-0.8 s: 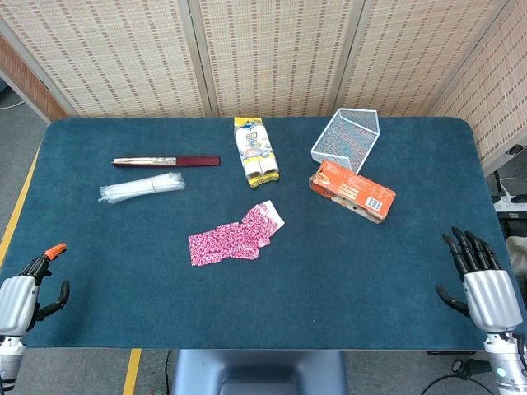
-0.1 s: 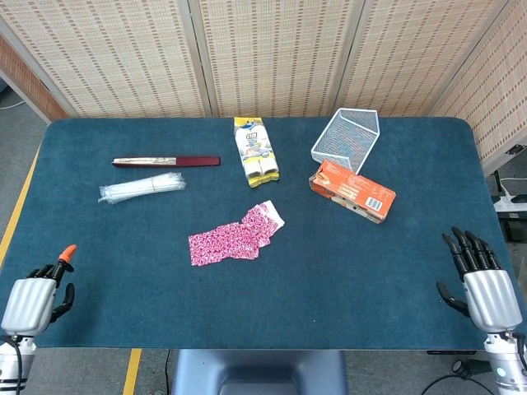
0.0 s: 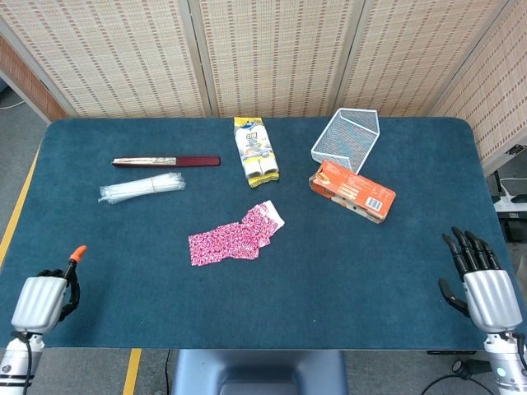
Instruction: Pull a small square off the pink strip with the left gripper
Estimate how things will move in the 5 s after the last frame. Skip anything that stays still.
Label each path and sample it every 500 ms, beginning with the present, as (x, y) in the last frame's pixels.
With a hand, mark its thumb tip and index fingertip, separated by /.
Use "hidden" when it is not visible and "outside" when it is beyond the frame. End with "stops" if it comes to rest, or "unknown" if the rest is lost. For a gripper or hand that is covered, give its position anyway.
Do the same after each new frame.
pink patterned card: (199, 250) (199, 250) (199, 250) (199, 250) (199, 250) (190, 250) (163, 255) (130, 287) stops
left robot hand: (74, 275)/(86, 246) (136, 270)/(152, 244) (171, 268)/(188, 244) (180, 270)/(198, 248) (183, 270)/(200, 250) (174, 270)/(190, 250) (148, 276)/(163, 256) (123, 277)/(131, 265) (164, 270)/(179, 251) (176, 269)/(191, 251) (184, 268)/(199, 251)
right robot hand: (441, 279)/(444, 235) (466, 295)/(461, 247) (486, 306)/(472, 270) (488, 302)/(470, 278) (478, 292)/(459, 271) (473, 288)/(453, 270) stops

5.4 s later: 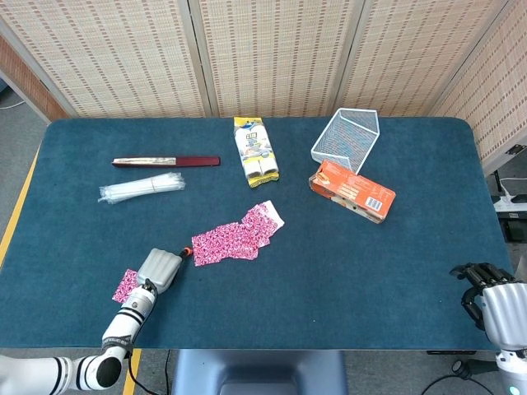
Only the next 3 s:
pink patterned card: (203, 250) (203, 250) (203, 250) (202, 249) (195, 246) (172, 241) (149, 237)
left robot hand: (176, 267)/(191, 250) (169, 266)/(184, 249) (183, 270)/(199, 252) (191, 272)/(209, 254) (184, 270)/(203, 251) (163, 266)/(178, 247) (143, 262)/(154, 242)

